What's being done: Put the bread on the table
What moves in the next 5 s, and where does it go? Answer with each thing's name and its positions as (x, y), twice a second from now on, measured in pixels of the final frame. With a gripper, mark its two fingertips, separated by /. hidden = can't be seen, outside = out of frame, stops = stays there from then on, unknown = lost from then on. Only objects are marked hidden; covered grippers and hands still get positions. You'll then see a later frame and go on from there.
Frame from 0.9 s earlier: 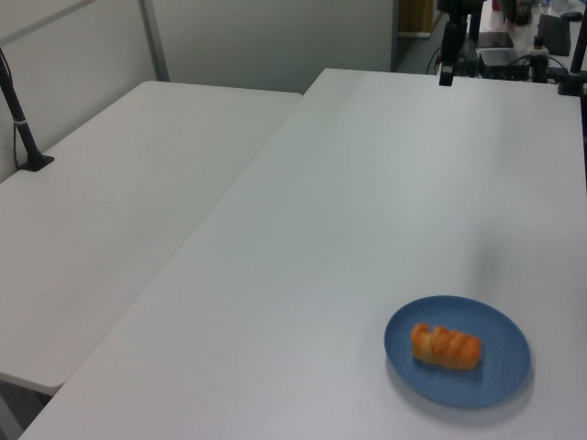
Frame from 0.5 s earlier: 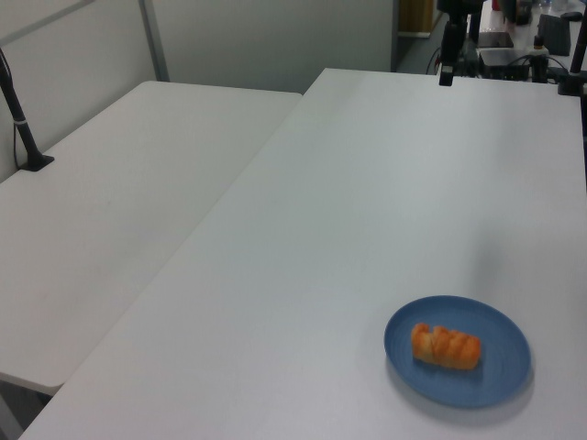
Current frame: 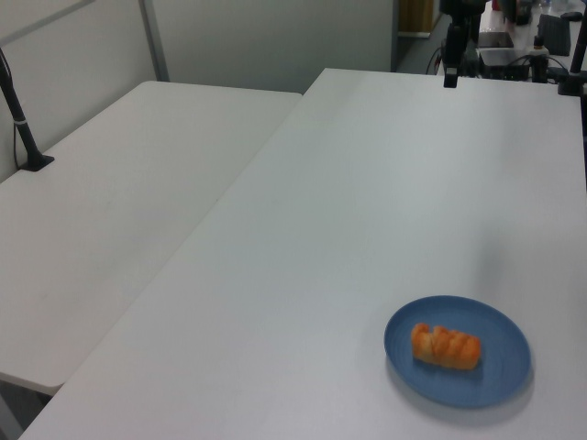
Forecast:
golden bread roll: (446, 347) (446, 347) (446, 347) (446, 347) (446, 347) (446, 347) (446, 347) (446, 347) (445, 345) (438, 334) (407, 268)
gripper: (454, 73)/(448, 87) (467, 77)/(464, 92) (477, 114)/(480, 136) (488, 181)/(495, 210) (483, 255)/(485, 289) (468, 300)/(466, 334) (457, 315)/(455, 350) (447, 325)/(446, 359) (449, 341)/(448, 360) (442, 337)/(442, 346) (410, 271)/(408, 278)

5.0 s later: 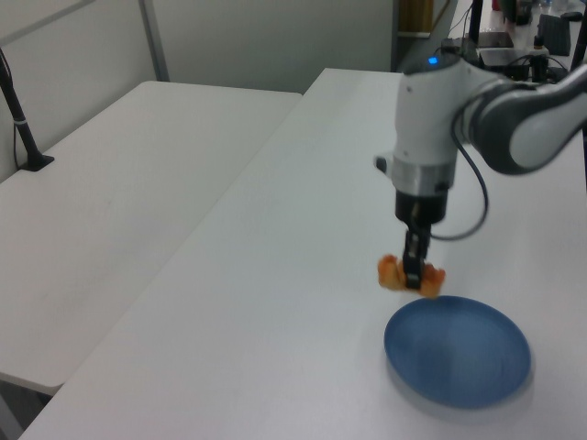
golden bread roll: (411, 276) (368, 188) (347, 161) (340, 150) (337, 155) (334, 163) stops
gripper: (413, 276)/(411, 283) (369, 183)/(366, 189) (344, 160)/(340, 166) (347, 149)/(345, 155) (342, 158)/(339, 164) (337, 163)/(334, 172) (338, 157)/(333, 178) (338, 130)/(331, 152) (389, 82)/(377, 102) (443, 62)/(429, 78) (476, 54)/(463, 69)

